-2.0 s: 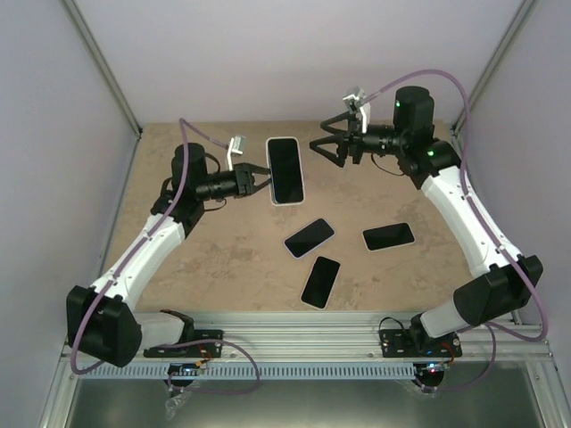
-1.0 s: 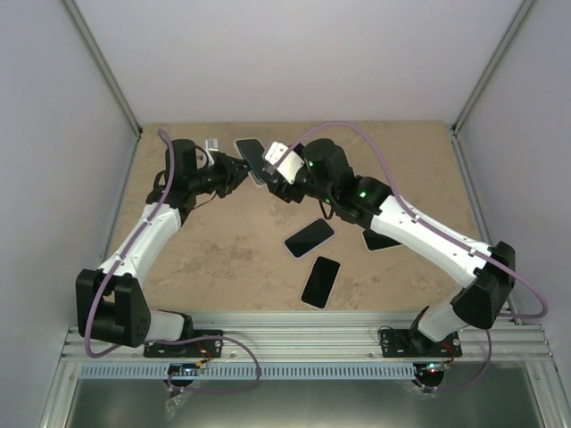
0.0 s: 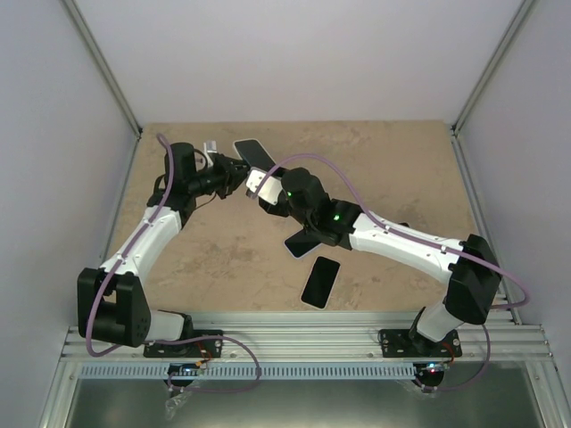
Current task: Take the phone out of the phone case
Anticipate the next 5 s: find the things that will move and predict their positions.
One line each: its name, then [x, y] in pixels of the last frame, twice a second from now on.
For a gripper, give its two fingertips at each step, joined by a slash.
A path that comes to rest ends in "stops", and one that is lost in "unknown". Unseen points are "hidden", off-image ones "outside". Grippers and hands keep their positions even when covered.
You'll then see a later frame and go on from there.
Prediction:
black phone: [259, 160] [259, 162] [259, 163] [260, 165] [259, 165] [258, 166] [259, 163] [262, 136] [287, 129] [318, 151] [321, 167]
robot's right gripper: [260, 186]/[269, 167] [255, 184]/[265, 164] [258, 181]/[266, 163] [259, 183]/[268, 164] [260, 178]/[264, 167] [261, 173]/[262, 170] [263, 168]/[264, 165] [268, 142]/[269, 139] [296, 133]/[298, 130] [323, 160]/[325, 158] [322, 177]/[323, 175]

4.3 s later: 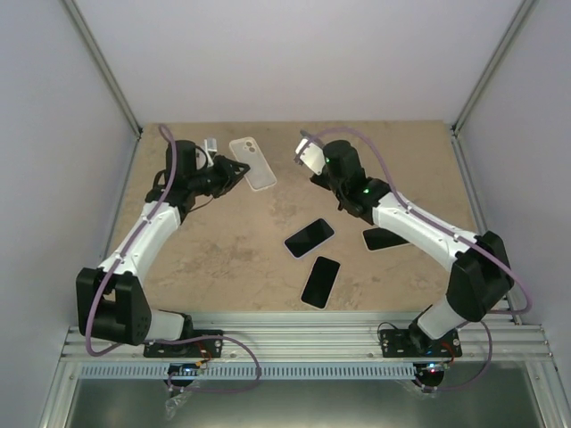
black phone: [318, 145] [320, 162] [321, 177] [316, 184] [314, 188] stops
cream phone case: [252, 164] [251, 163] [249, 161] [248, 162] [248, 163] [248, 165] [248, 167] [260, 164] [271, 174] [278, 184] [283, 191]
robot's left gripper: [247, 170]/[248, 168] [244, 166]/[246, 165] [243, 167]/[245, 165] [242, 168]/[244, 166] [242, 168]/[244, 166] [242, 170]/[244, 168] [242, 173]/[244, 171] [252, 170]/[254, 168] [265, 176]/[266, 175] [268, 184]/[270, 183] [278, 195]/[280, 194]
robot's right gripper: [319, 153]/[321, 151] [323, 173]/[324, 171] [319, 182]/[320, 180] [311, 190]/[313, 186] [306, 198]/[309, 191] [306, 206]/[310, 196] [304, 214]/[311, 197] [302, 192]/[322, 165] [319, 193]/[341, 181] [316, 196]/[337, 192] [313, 200]/[332, 198]

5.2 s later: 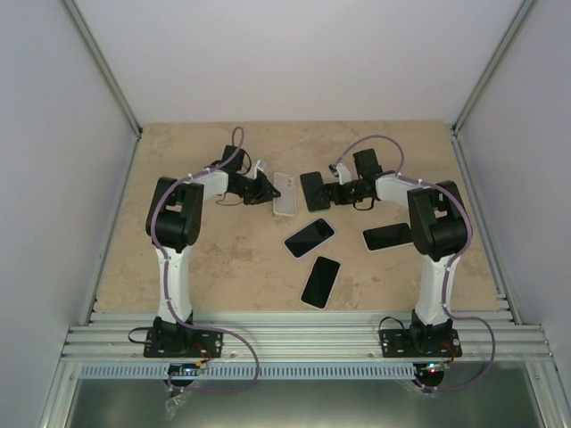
phone in lavender case: [310, 238] [310, 238] [310, 238] [310, 238] [310, 238] [310, 238] [310, 238] [310, 238] [310, 238] [310, 238] [313, 219]
robot's left gripper: [278, 197]/[280, 195] [280, 195]/[281, 194] [275, 192]/[283, 187] [253, 172]/[277, 167] [234, 164]/[263, 167] [261, 205]/[285, 220] [273, 232]/[294, 252] [280, 241]/[300, 262] [293, 233]/[311, 253] [299, 232]/[315, 250] [301, 220]/[318, 239]
robot's right gripper: [311, 201]/[329, 199] [307, 203]/[324, 202] [310, 203]/[328, 200] [322, 177]/[343, 168] [338, 169]/[363, 151] [366, 181]/[393, 164] [372, 180]/[399, 166] [371, 183]/[398, 169] [371, 185]/[398, 171] [371, 185]/[398, 171] [372, 170]/[400, 155]

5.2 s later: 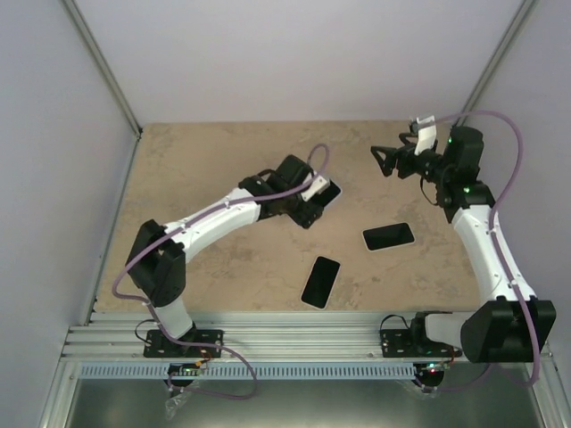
phone in lavender case: [317, 202] [305, 173] [299, 146] [302, 147] [304, 147] [305, 156] [305, 177] [304, 197] [300, 202] [297, 202] [296, 198]
robot's left gripper: [300, 197]/[320, 215] [283, 163]/[308, 179] [281, 149]/[308, 164] [284, 150]/[310, 163] [285, 149]/[312, 162] [275, 153]/[303, 170] [270, 169]/[285, 188] [279, 185]/[285, 197] [286, 189]/[288, 195] [286, 186]/[286, 188] [286, 184]/[287, 185]
robot's right gripper: [372, 149]/[400, 137] [339, 126]/[363, 117] [312, 128]/[332, 127] [309, 139]/[317, 141] [311, 138]/[313, 139] [314, 144]/[316, 144] [312, 165]/[312, 162] [314, 186]/[313, 184] [307, 193]/[307, 190] [308, 199]/[305, 189] [306, 204]/[304, 198]

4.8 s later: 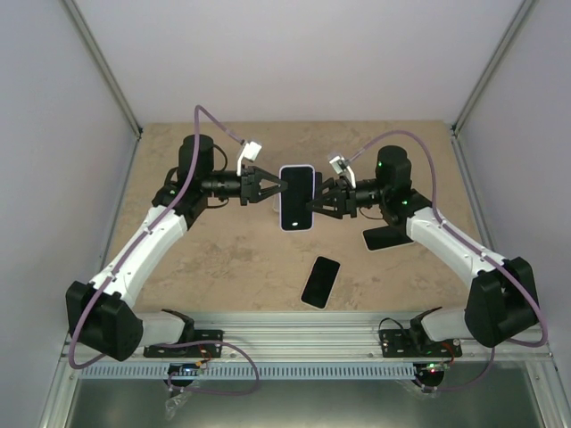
phone in lavender case: [296, 198] [296, 199] [300, 191] [313, 170] [319, 164] [320, 163] [321, 162] [323, 161] [325, 159] [324, 166] [322, 174]
robot's left gripper: [286, 184]/[287, 185] [286, 186]/[287, 187] [285, 178]/[288, 184] [284, 183]/[287, 194] [291, 190]/[295, 199] [293, 187]/[297, 193] [293, 186]/[297, 192] [295, 186]/[298, 190] [296, 184]/[298, 189] [295, 183]/[298, 188] [287, 181]/[291, 184]
robot's right gripper: [307, 206]/[305, 199] [304, 199]/[303, 196] [305, 191]/[304, 190] [320, 168]/[320, 166] [327, 163]/[327, 162] [328, 161]/[327, 160] [329, 161]/[329, 160] [331, 161]/[330, 160] [332, 159]/[332, 158] [333, 159]/[332, 158] [331, 172]/[330, 170]

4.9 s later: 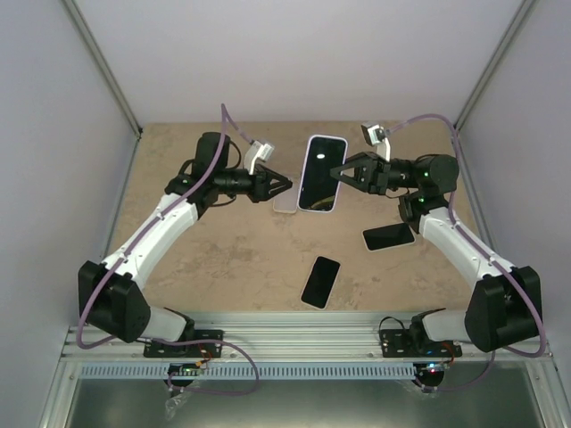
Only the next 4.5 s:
robot's left gripper: [287, 181]/[291, 185] [287, 187]/[291, 198] [293, 194]/[295, 208] [293, 193]/[296, 205] [292, 191]/[296, 203] [294, 191]/[297, 204] [293, 190]/[297, 199] [292, 186]/[297, 195] [294, 186]/[298, 194] [297, 192]/[300, 198]

